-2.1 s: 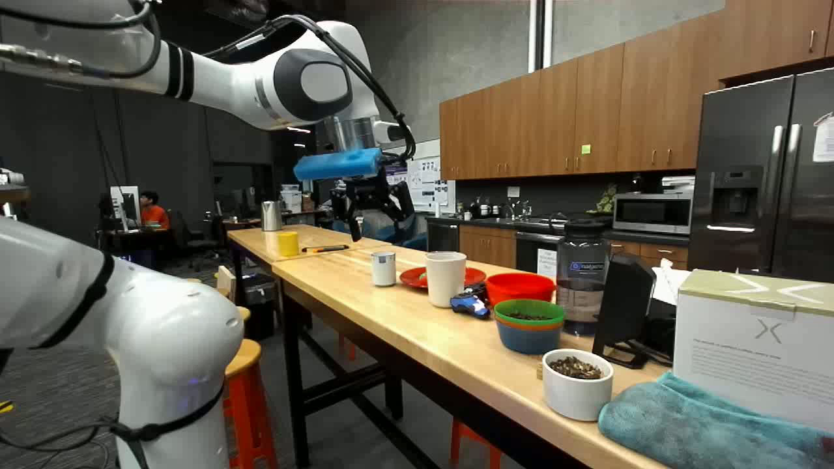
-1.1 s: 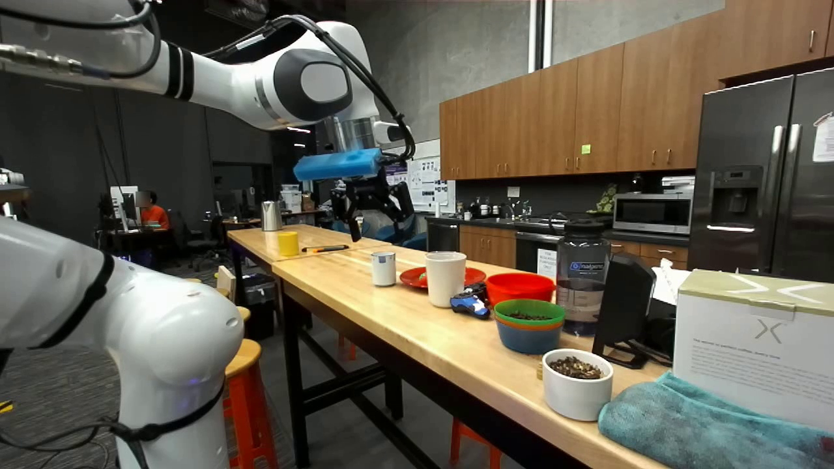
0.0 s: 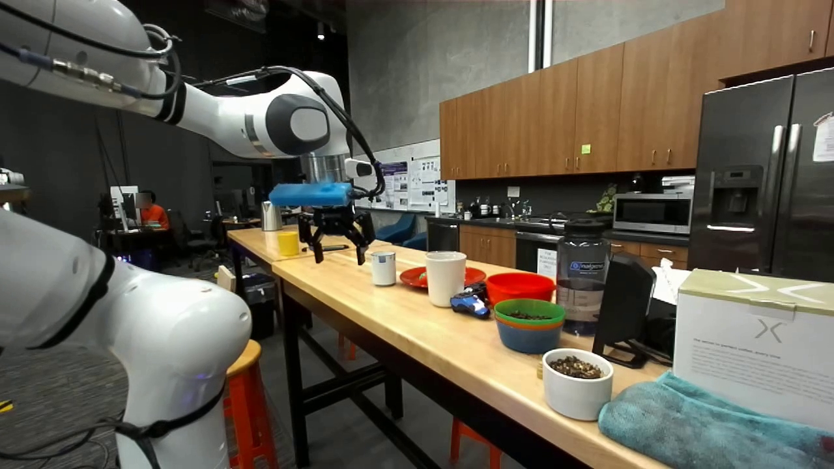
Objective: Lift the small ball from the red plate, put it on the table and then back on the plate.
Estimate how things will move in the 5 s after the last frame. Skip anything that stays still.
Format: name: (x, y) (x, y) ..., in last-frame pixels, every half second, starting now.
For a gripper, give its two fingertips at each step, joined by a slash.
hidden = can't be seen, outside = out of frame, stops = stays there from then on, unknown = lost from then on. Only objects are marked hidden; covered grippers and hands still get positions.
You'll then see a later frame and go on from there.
gripper: (361, 265)/(323, 263) (350, 277)/(315, 276) (369, 280)/(337, 278) (371, 279)/(339, 277) (373, 276)/(342, 275) (409, 251)/(378, 255) (413, 247)/(385, 251) (433, 242)/(404, 247) (433, 267)/(402, 271) (427, 278)/(396, 281) (422, 275)/(391, 278)

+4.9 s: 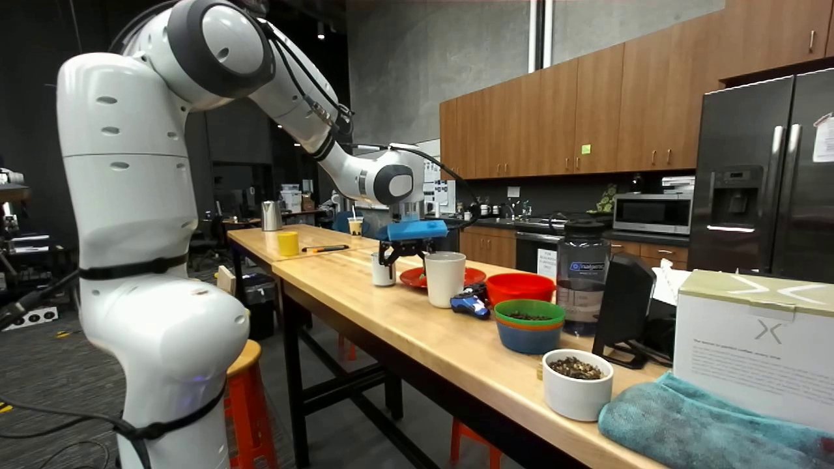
gripper: (423, 275)/(392, 278) (408, 275)/(379, 278) (409, 273)/(380, 276) (410, 276)/(381, 280) (422, 284)/(394, 290) (432, 278)/(406, 286) (435, 275)/(409, 283) (434, 275)/(408, 284) (438, 265)/(412, 274) (447, 259)/(421, 269) (453, 267)/(427, 278)

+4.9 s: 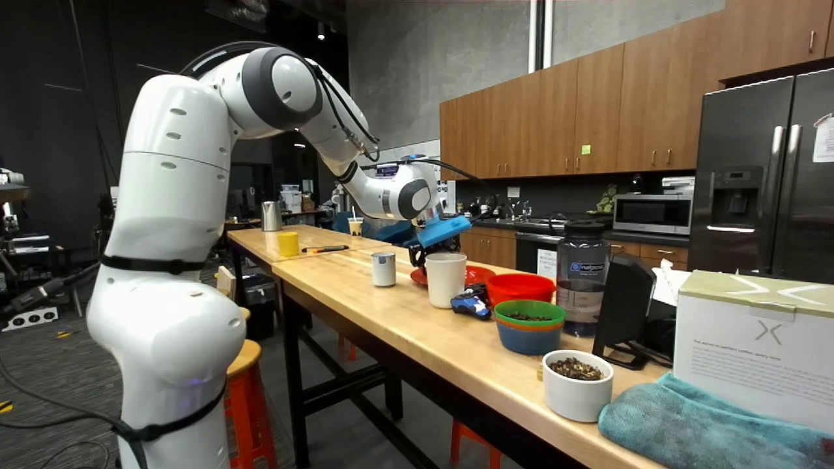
small red ball: hidden hidden hidden hidden hidden hidden hidden (437, 220) (423, 223) (409, 237) (403, 271)
gripper: (452, 263)/(426, 274) (454, 270)/(428, 281) (450, 273)/(433, 281) (448, 274)/(436, 280) (447, 273)/(435, 278) (446, 260)/(434, 265) (448, 241)/(436, 247) (443, 215)/(432, 221) (431, 213)/(419, 219) (417, 231)/(403, 236) (412, 270)/(395, 273)

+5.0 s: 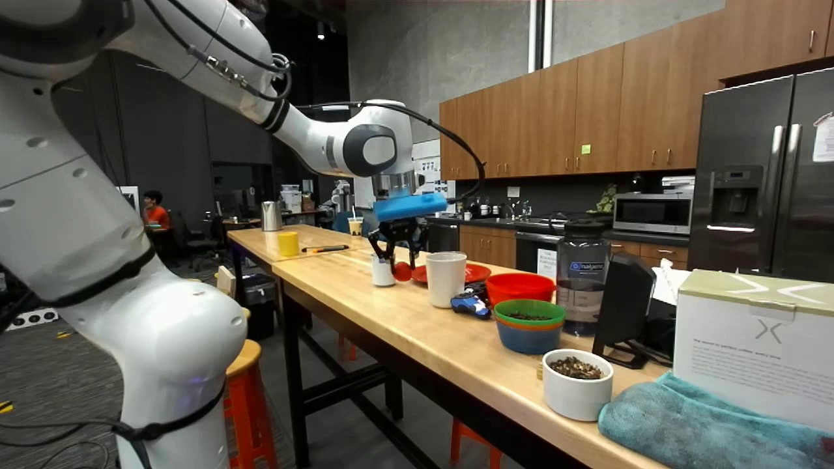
small red ball: (403, 271) (404, 271) (397, 296) (393, 300) (379, 289) stops
gripper: (412, 270)/(395, 273) (414, 270)/(396, 273) (408, 295)/(390, 299) (402, 298)/(386, 303) (387, 290)/(372, 292) (392, 295)/(375, 296) (403, 298)/(375, 298) stops

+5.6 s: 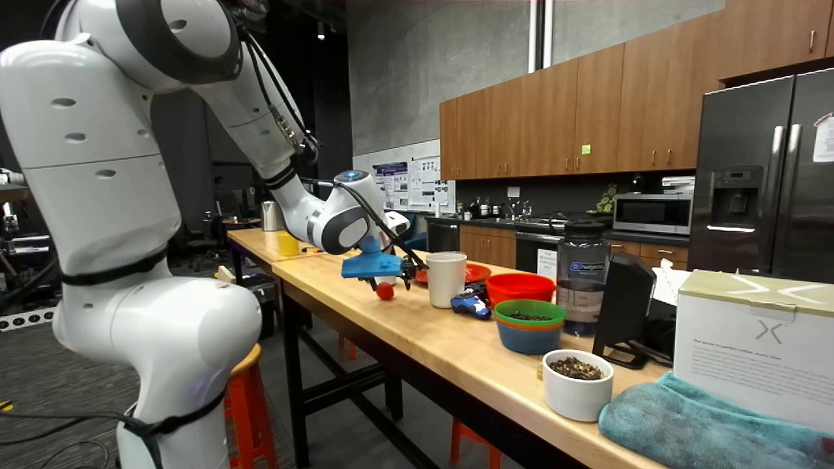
small red ball: (384, 292) (386, 292) (384, 290) (391, 287) (404, 277) (415, 272) (422, 268) hidden hidden (420, 253) (427, 253)
gripper: (407, 288)/(377, 289) (406, 291)/(378, 291) (394, 292)/(378, 291) (400, 289)/(384, 289) (414, 282)/(398, 283) (423, 270)/(408, 273) (438, 266)/(424, 271) (444, 259)/(431, 265) (437, 251)/(424, 258) (428, 247)/(415, 254) (434, 254)/(421, 260)

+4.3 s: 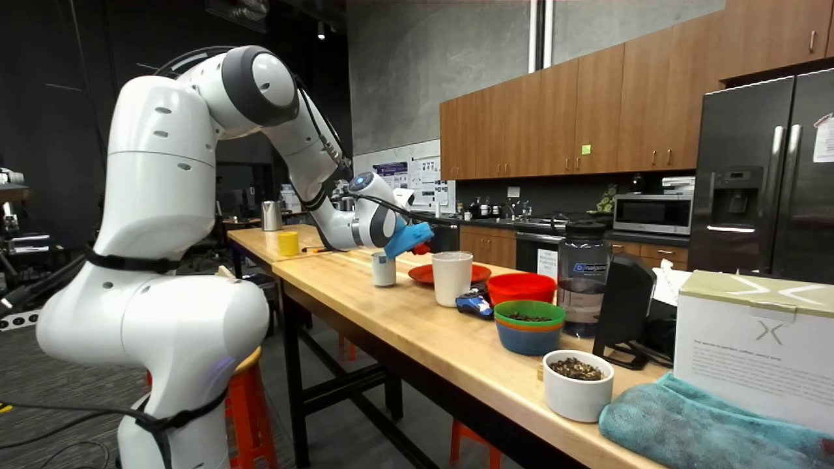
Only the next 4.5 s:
small red ball: (420, 248) (422, 260) (438, 237) (439, 248) (442, 258) hidden hidden hidden hidden hidden
gripper: (428, 245)/(416, 252) (430, 259)/(417, 266) (446, 234)/(433, 241) (447, 245)/(433, 250) (450, 260)/(436, 264) (449, 269)/(434, 273) (448, 270)/(434, 274) (454, 265)/(428, 272) (457, 247)/(430, 255) (464, 214)/(438, 224)

